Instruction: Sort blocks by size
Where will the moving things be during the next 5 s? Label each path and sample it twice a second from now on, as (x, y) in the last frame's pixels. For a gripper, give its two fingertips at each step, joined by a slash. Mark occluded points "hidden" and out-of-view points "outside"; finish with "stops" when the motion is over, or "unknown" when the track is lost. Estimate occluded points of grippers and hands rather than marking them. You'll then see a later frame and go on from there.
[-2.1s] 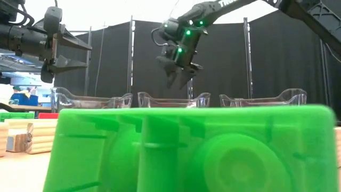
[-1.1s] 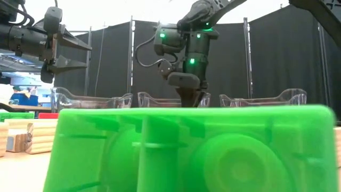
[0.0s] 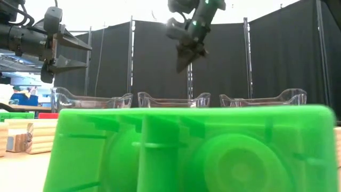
robot's right gripper: (176, 71)/(177, 71) (206, 107)/(211, 107) (191, 113)/(198, 116) (198, 125)/(205, 126) (193, 123)/(199, 124) (182, 75)/(188, 76) (173, 68)/(183, 77) (160, 79)/(167, 82) (165, 107)/(173, 107) (168, 120)/(175, 118) (169, 119)/(170, 119)

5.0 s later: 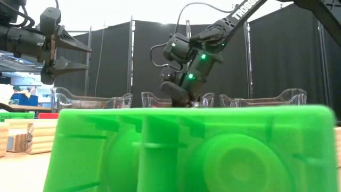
large red block: hidden hidden hidden hidden hidden (206, 97) (173, 82) (131, 64) (107, 94) hidden hidden
robot's left gripper: (87, 67)/(90, 51) (87, 67)/(90, 50) (87, 67)/(90, 50) (87, 68)/(90, 52) (87, 68)/(90, 52) (87, 68)/(90, 52) (88, 65)/(90, 48) (89, 59)/(91, 41) stops
robot's right gripper: (169, 119)/(170, 119) (169, 110)/(170, 111) (149, 92)/(154, 93) (222, 118)/(226, 117) (214, 133)/(222, 131) (195, 111)/(203, 111) (151, 57)/(159, 61) (123, 54)/(130, 59) (104, 66)/(112, 68) (108, 51)/(122, 56) (110, 82)/(123, 84)

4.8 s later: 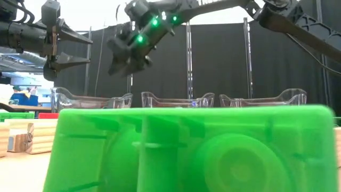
robot's left gripper: (89, 60)/(92, 43) (89, 61)/(92, 43) (89, 62)/(91, 45) (89, 63)/(91, 45) (88, 66)/(91, 50) stops
robot's right gripper: (110, 71)/(122, 74) (109, 93)/(123, 94) (110, 99)/(124, 101) (99, 79)/(112, 81) (109, 99)/(122, 99) (111, 104)/(123, 104) (110, 112)/(122, 111) (96, 109)/(108, 110) (84, 89)/(95, 90) (90, 97)/(106, 100) (89, 118)/(104, 119)

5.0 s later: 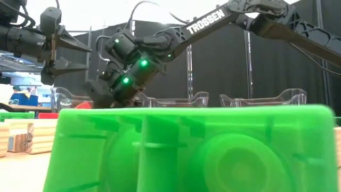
light green block: hidden (100, 103) (114, 76) (116, 78) hidden hidden hidden hidden hidden hidden hidden
robot's right gripper: (89, 118)/(104, 119) (96, 112)/(105, 114) (110, 72)/(119, 74) (110, 76)/(118, 78) (112, 73)/(124, 76) (140, 68)/(140, 71) (145, 102)/(135, 98) (153, 112)/(144, 106) (154, 116)/(145, 112) (160, 125)/(154, 122) (153, 90)/(150, 87)

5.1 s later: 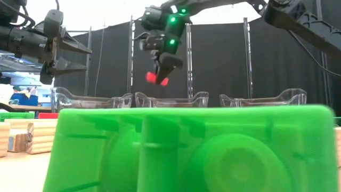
dark green block: hidden hidden hidden hidden hidden hidden hidden hidden hidden (299, 107) (187, 62)
robot's right gripper: (157, 82)/(155, 80) (175, 87)/(176, 84) (171, 60)/(169, 65) (187, 92)/(187, 92) (188, 102)/(188, 102) (184, 75)/(184, 75) (283, 60)/(282, 60) (308, 80)/(290, 91) (332, 149)/(303, 143) (305, 122)/(299, 121) (169, 64)/(172, 66)

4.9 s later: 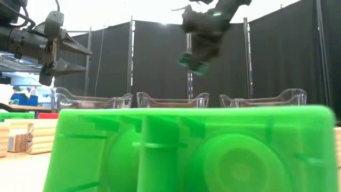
dark green block: (194, 63) (160, 55) hidden hidden hidden hidden hidden hidden hidden hidden hidden
dark green block: hidden hidden hidden hidden hidden hidden hidden (189, 76) (176, 108) hidden hidden
robot's right gripper: (189, 70)/(191, 72) (156, 56)/(159, 58) (166, 75)/(174, 78) (193, 81)/(195, 90) (250, 102)/(259, 112) (252, 139)/(268, 140) (234, 120)/(243, 122) (183, 76)/(189, 79) (180, 72)/(191, 79) (170, 66)/(175, 72) (160, 98)/(166, 100)

